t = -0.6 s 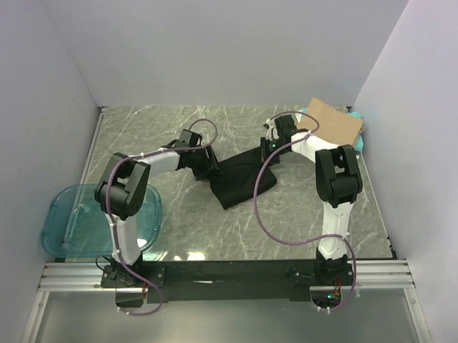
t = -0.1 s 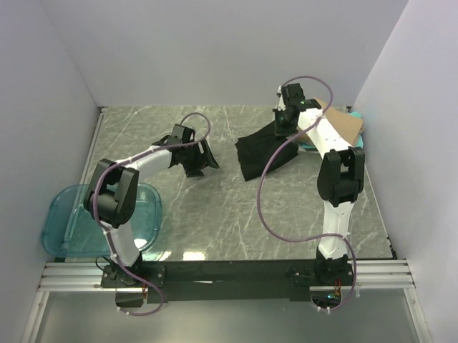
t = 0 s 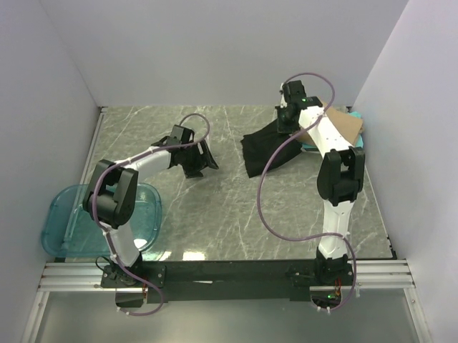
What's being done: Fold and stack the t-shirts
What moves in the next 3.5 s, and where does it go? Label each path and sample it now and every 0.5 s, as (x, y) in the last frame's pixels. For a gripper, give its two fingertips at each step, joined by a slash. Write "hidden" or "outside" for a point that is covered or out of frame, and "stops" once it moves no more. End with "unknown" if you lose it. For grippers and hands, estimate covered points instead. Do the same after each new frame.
black folded t-shirt: (270, 148) (288, 136) (306, 124) (318, 120) (326, 125) (329, 126) stops
robot's left gripper: (203, 176)/(218, 168) (200, 186)/(214, 178) (198, 179)/(212, 171) (193, 175)/(208, 167) (192, 178)/(208, 170) (188, 172)/(205, 164) (179, 164)/(197, 156) (166, 165)/(183, 156)
robot's right gripper: (282, 134)/(282, 134) (307, 114)/(307, 114) (321, 107)/(321, 107) (338, 106)/(338, 106) (345, 111)/(347, 111) (343, 109)/(365, 116) (334, 118)/(359, 126) (276, 165)/(298, 167)

